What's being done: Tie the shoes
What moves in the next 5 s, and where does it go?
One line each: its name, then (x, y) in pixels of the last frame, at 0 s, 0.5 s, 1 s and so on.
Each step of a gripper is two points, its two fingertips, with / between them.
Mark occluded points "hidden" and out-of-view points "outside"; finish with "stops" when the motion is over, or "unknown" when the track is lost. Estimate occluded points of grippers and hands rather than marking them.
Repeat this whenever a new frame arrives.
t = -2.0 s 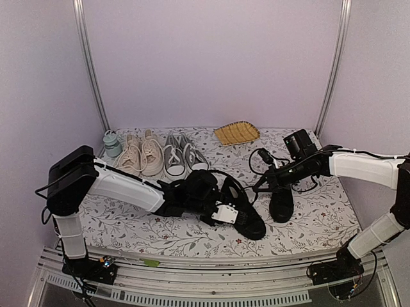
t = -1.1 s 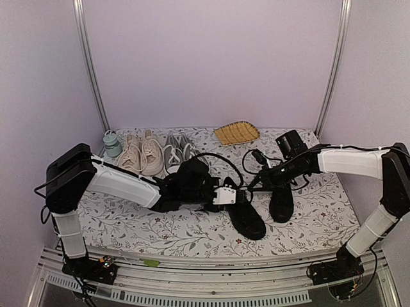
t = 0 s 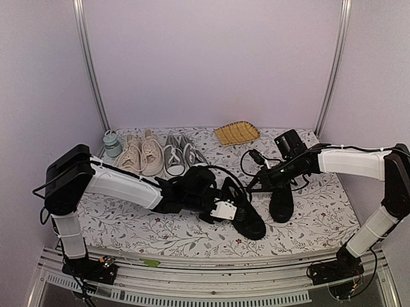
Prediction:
robot's left gripper: (234, 205)/(231, 216) (235, 207)/(231, 219) (236, 193)/(236, 204) (244, 189)/(248, 201) (242, 190)/(242, 190) (242, 189)/(242, 189) (240, 189)/(240, 189) (238, 192)/(238, 192) (237, 193)/(237, 193) (241, 195)/(239, 210) (238, 202)/(235, 215)
robot's right gripper: (247, 190)/(247, 190) (251, 186)/(251, 186) (249, 185)/(249, 185) (246, 182)/(246, 182) (250, 173)/(255, 178) (252, 184)/(255, 174) (237, 194)/(237, 185) (235, 191)/(235, 187) (236, 190)/(236, 190) (249, 188)/(249, 188) (252, 192)/(252, 192)

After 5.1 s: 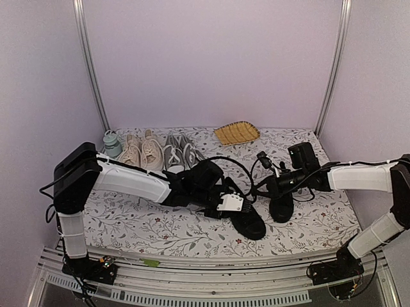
robot's left gripper: (238, 202)/(235, 215) (236, 203)/(236, 206) (237, 202)/(237, 202) (237, 199)/(237, 199) (238, 197)/(238, 197) (239, 197)/(239, 197) (236, 195)/(236, 195) (235, 194)/(235, 194) (234, 190)/(234, 190) stops
robot's right gripper: (252, 191)/(252, 191) (250, 190)/(250, 190) (245, 195)/(245, 195) (244, 205)/(244, 205) (246, 206)/(246, 206) (243, 209)/(247, 208) (245, 201)/(251, 199) (253, 199)/(256, 197) (246, 215)/(250, 213) (240, 207)/(243, 205) (241, 204)/(245, 202)

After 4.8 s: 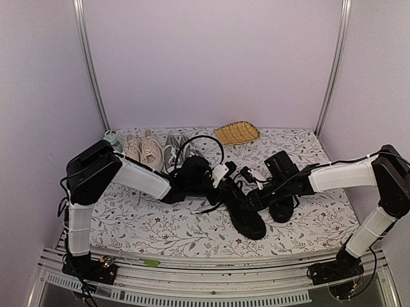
robot's left gripper: (231, 189)/(231, 189) (231, 189)/(231, 189) (231, 190)/(231, 190) (230, 191)/(230, 191) (230, 191)/(230, 191) (230, 191)/(230, 191) (230, 192)/(230, 192) (228, 190)/(233, 197) (215, 188)/(221, 202) (215, 205)/(218, 215) (194, 205)/(194, 205)
robot's right gripper: (241, 206)/(245, 204) (240, 201)/(244, 200) (243, 196)/(247, 195) (237, 198)/(242, 197) (236, 197)/(240, 197) (236, 197)/(237, 197) (237, 193)/(237, 193) (250, 204)/(250, 204) (255, 206)/(255, 206) (258, 205)/(258, 205) (284, 193)/(284, 193)

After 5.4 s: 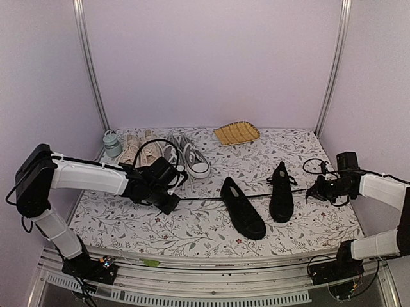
robot's left gripper: (173, 203)/(173, 203) (163, 205)/(163, 205) (178, 209)/(178, 209) (223, 216)/(223, 216) (223, 221)/(223, 221) (220, 205)/(220, 205) (229, 173)/(229, 173) (228, 158)/(228, 158) (227, 155)/(227, 155) (221, 163)/(221, 163) (225, 232)/(230, 243)
robot's right gripper: (308, 192)/(308, 192) (312, 199)/(312, 199) (303, 195)/(303, 195) (264, 206)/(264, 206) (255, 217)/(255, 217) (262, 214)/(262, 214) (257, 185)/(264, 183) (234, 193)/(238, 183) (231, 188)/(231, 186) (232, 187)/(232, 187) (236, 190)/(236, 190)

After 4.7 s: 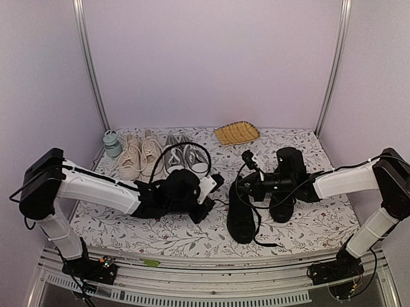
robot's left gripper: (214, 204)/(214, 204) (222, 222)/(225, 238) (227, 173)/(227, 183) (233, 180)/(232, 187) (232, 189)/(232, 189) (231, 193)/(231, 193) (234, 192)/(234, 192) (234, 191)/(234, 191) (234, 188)/(235, 198) (235, 191)/(236, 197) (236, 193)/(236, 193)
robot's right gripper: (234, 186)/(234, 186) (238, 190)/(238, 190) (235, 189)/(235, 189) (233, 186)/(233, 186) (234, 186)/(234, 186) (235, 189)/(236, 185) (235, 192)/(238, 184) (234, 185)/(234, 185) (234, 186)/(234, 186) (234, 187)/(234, 187) (237, 183)/(240, 176)

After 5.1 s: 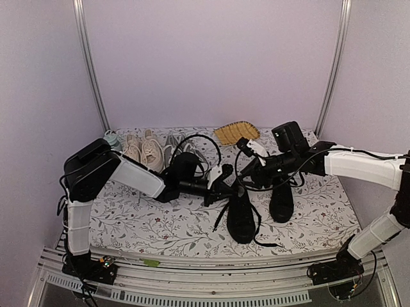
robot's left gripper: (235, 194)/(235, 194) (233, 197)/(233, 197) (231, 198)/(231, 198) (231, 198)/(231, 198) (232, 201)/(232, 201) (232, 201)/(232, 201) (233, 200)/(233, 200) (233, 201)/(233, 201) (233, 201)/(233, 201) (232, 198)/(234, 207) (211, 177)/(215, 192)
robot's right gripper: (237, 182)/(242, 174) (251, 228)/(259, 222) (259, 252)/(266, 245) (266, 244)/(266, 244) (224, 154)/(224, 154) (213, 161)/(215, 160) (219, 168)/(225, 165) (232, 197)/(236, 192) (230, 195)/(232, 191) (231, 193)/(231, 193) (232, 192)/(232, 192)

